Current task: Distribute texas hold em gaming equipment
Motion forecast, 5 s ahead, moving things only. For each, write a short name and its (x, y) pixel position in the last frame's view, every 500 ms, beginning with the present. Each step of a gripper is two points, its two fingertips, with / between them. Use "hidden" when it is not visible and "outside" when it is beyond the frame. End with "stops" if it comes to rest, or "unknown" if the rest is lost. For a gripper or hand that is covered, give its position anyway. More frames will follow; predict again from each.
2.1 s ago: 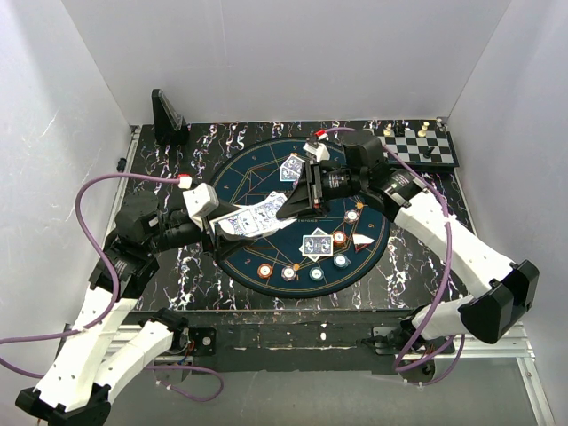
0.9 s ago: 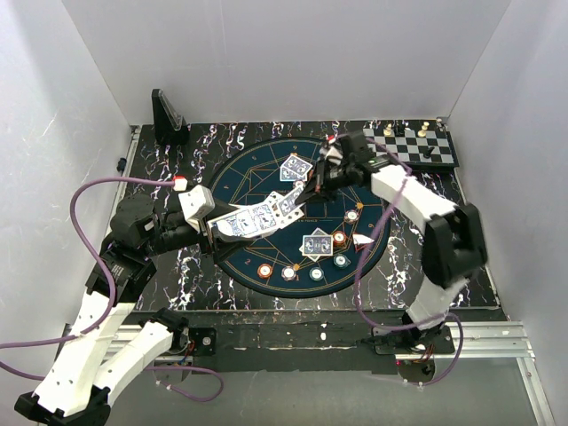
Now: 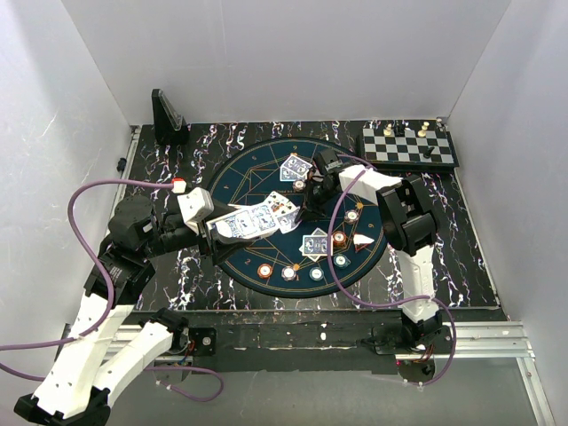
blue-backed playing card: (253, 220) (252, 221) (252, 221) (252, 221) (253, 221) (255, 220) (258, 218) (261, 217) (275, 213) (289, 207) (307, 187)
right gripper: (295, 220)/(298, 221) (291, 219)/(304, 223) (295, 190)/(321, 201) (272, 187)/(285, 196) (263, 201)/(278, 210) (263, 207)/(276, 214) (268, 209)/(275, 213) (272, 210)/(275, 213) (287, 207)/(289, 210) (298, 200)/(300, 203) (316, 181)/(319, 183)

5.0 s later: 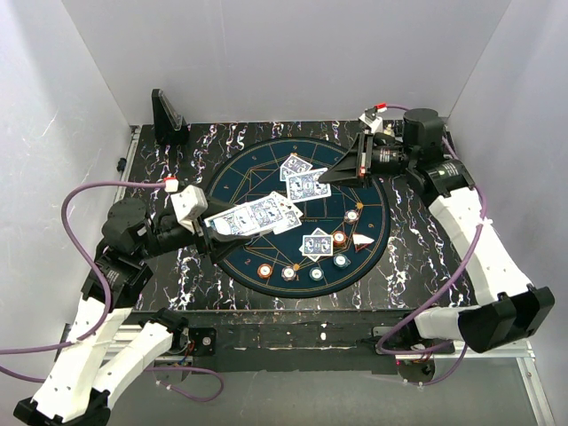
blue-backed playing card: (308, 185) (298, 194) (291, 203) (287, 212) (285, 218) stops
right gripper: (318, 179)/(320, 182) (300, 192)/(303, 194) (289, 196)/(294, 199) (288, 188)/(301, 192) (286, 183)/(307, 189) (282, 204)/(304, 205) (283, 213)/(295, 218) (284, 213)/(295, 220) (286, 215)/(305, 213) (286, 215)/(306, 213) (282, 212)/(300, 211)

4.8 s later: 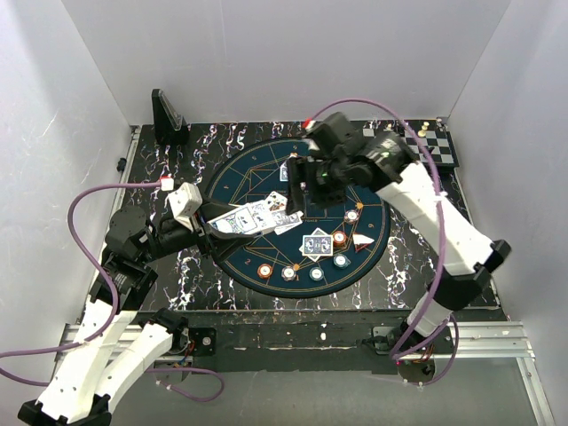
deck of blue-backed playing cards: (242, 220) (242, 218) (242, 215) (244, 226) (240, 246) (222, 269) (213, 284) stops
left gripper: (253, 236)/(236, 207) (253, 234)/(235, 205) (252, 231)/(235, 203) (251, 231)/(233, 201) (246, 221)/(224, 192) (224, 205)/(215, 184) (205, 212)/(210, 191) (196, 219)/(200, 197) (192, 220)/(191, 199) (199, 226)/(197, 206) (199, 229)/(197, 210)
right gripper: (289, 213)/(311, 211) (273, 211)/(288, 212) (257, 210)/(265, 212) (246, 216)/(251, 219) (241, 233)/(246, 235) (224, 260)/(230, 259) (216, 275)/(227, 271) (229, 264)/(245, 259) (269, 242)/(283, 239) (377, 222)/(389, 228) (399, 218)/(408, 225)

